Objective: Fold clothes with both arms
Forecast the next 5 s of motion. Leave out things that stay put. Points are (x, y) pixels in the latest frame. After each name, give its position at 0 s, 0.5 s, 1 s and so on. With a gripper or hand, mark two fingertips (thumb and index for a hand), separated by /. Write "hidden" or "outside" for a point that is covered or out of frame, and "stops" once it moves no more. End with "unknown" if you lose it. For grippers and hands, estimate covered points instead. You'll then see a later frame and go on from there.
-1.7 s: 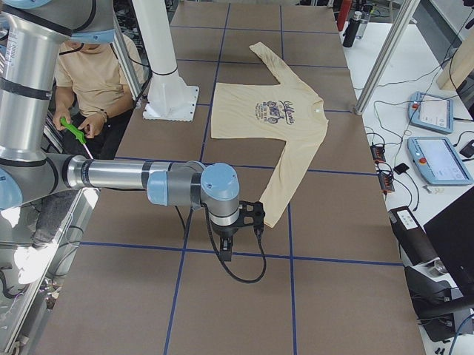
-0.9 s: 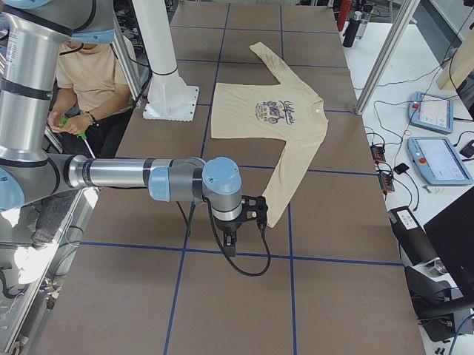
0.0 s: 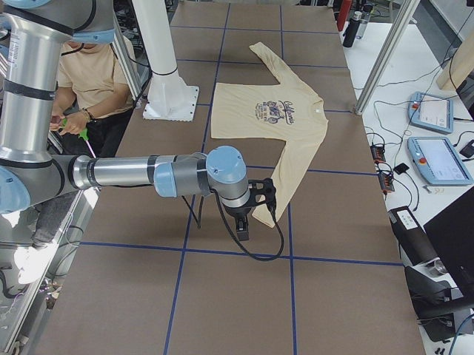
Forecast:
hand on the left: (59, 123)/(56, 129) (68, 119)/(66, 127) (77, 115)/(76, 125) outside outside (60, 40)/(48, 28) (57, 42)/(45, 31) (53, 42)/(40, 32) (46, 34)/(34, 23) outside outside
robot's right gripper: (244, 208)/(248, 234) (254, 207)/(261, 233) (259, 198)/(264, 222) (272, 204)/(276, 226) (275, 208)/(278, 227) (271, 211)/(272, 226) (270, 216)/(271, 230) (271, 220)/(272, 227) (271, 221)/(271, 226) (271, 223)/(271, 223) (280, 209)/(280, 210)

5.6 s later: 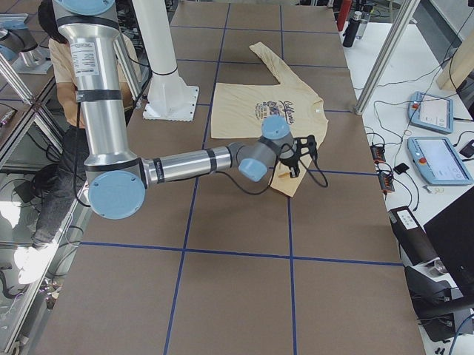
cream long-sleeve printed shirt: (276, 118) (275, 114) (273, 110) (272, 108) stops
green-handled grabber stick: hidden hidden (91, 148) (88, 149) (86, 151) (78, 166) (74, 172) (74, 173) (74, 173) (74, 174) hidden
hand on the left: outside outside (80, 133)/(77, 141) (78, 134)/(76, 141) (75, 134)/(74, 142) (63, 146)/(63, 154) (57, 153)/(57, 160) (55, 154)/(56, 161) (54, 155)/(55, 161) (53, 155)/(54, 162) outside
hand on the right: outside outside (70, 133)/(70, 140) (67, 134)/(66, 140) (63, 135)/(61, 141) (54, 144)/(52, 150) (50, 149)/(47, 155) (50, 149)/(46, 156) (49, 149)/(46, 156) (49, 149)/(46, 157) outside
robot's left gripper: outside outside outside outside outside outside outside outside/(282, 5) (279, 16)/(274, 21) (271, 26)/(267, 32) (266, 35)/(263, 41)
robot's right gripper: (299, 164)/(299, 164) (302, 115)/(302, 115) (303, 82)/(303, 82) (297, 62)/(297, 62) (295, 60)/(295, 60) (294, 53)/(294, 58) (294, 40)/(293, 51) (297, 61)/(297, 72) (291, 95)/(294, 108) (275, 132)/(280, 149) (264, 160)/(270, 179)

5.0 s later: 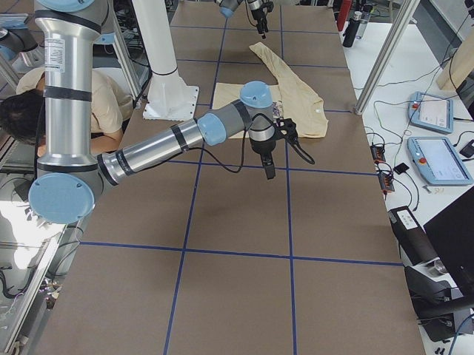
robot's left gripper: (266, 35)/(263, 41) (264, 39)/(261, 44) (262, 41)/(260, 46) (261, 42)/(259, 46) (260, 43)/(259, 47) (260, 45)/(259, 46) (259, 45)/(259, 45) (266, 43)/(266, 43) (278, 39)/(278, 39) (285, 44)/(285, 44) (293, 69)/(293, 69)

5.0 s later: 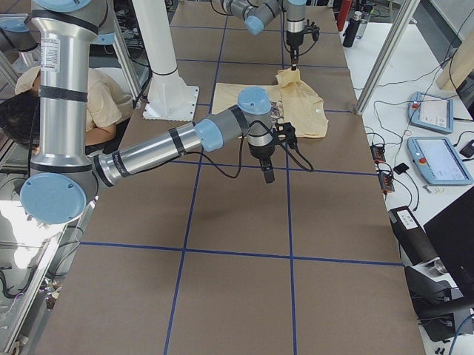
robot's left gripper: (293, 68)/(293, 69) (296, 101)/(296, 101) (297, 113)/(298, 114) (290, 108)/(297, 114) (274, 86)/(275, 93) (257, 61)/(255, 67) (241, 63)/(238, 69) (223, 74)/(222, 79) (219, 80)/(218, 85) stops
robot's right gripper: (264, 161)/(270, 181) (264, 162)/(270, 182) (264, 162)/(270, 182) (265, 158)/(270, 179) (265, 136)/(266, 156) (247, 117)/(246, 135) (228, 117)/(226, 133) (224, 117)/(222, 133) stops

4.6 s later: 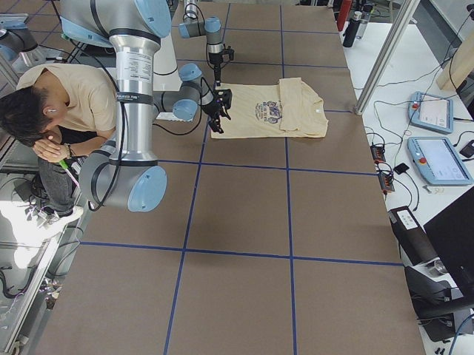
robot's right gripper: (224, 118)/(222, 133) (224, 117)/(222, 132) (224, 117)/(222, 132) (223, 117)/(221, 133) (220, 121)/(217, 135) (216, 126)/(215, 136) (214, 129)/(213, 136) (215, 133)/(214, 139) stops

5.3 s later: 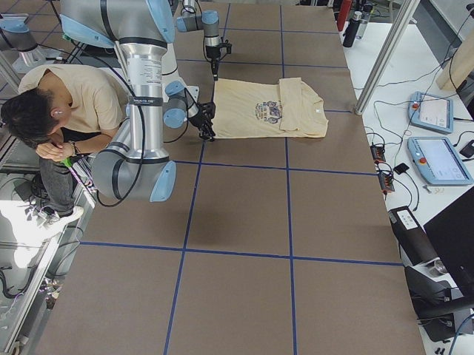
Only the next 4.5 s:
cream long-sleeve printed shirt: (268, 109) (268, 109) (268, 108) (262, 106) (249, 103) (239, 101) (246, 103) (250, 105) (253, 106) (255, 106)
robot's left gripper: (216, 82)/(216, 82) (216, 81)/(216, 82) (216, 80)/(216, 80) (210, 66)/(210, 66) (195, 44)/(195, 44) (205, 53)/(205, 53) (234, 66)/(234, 66) (253, 61)/(253, 61) (266, 68)/(266, 69) (271, 76)/(271, 76)
robot's right gripper: (214, 136)/(213, 141) (214, 138)/(214, 138) (215, 128)/(215, 128) (204, 107)/(204, 107) (188, 90)/(188, 90) (207, 96)/(206, 96) (237, 100)/(237, 101) (255, 103)/(255, 104) (265, 112)/(265, 112) (270, 120)/(270, 121)

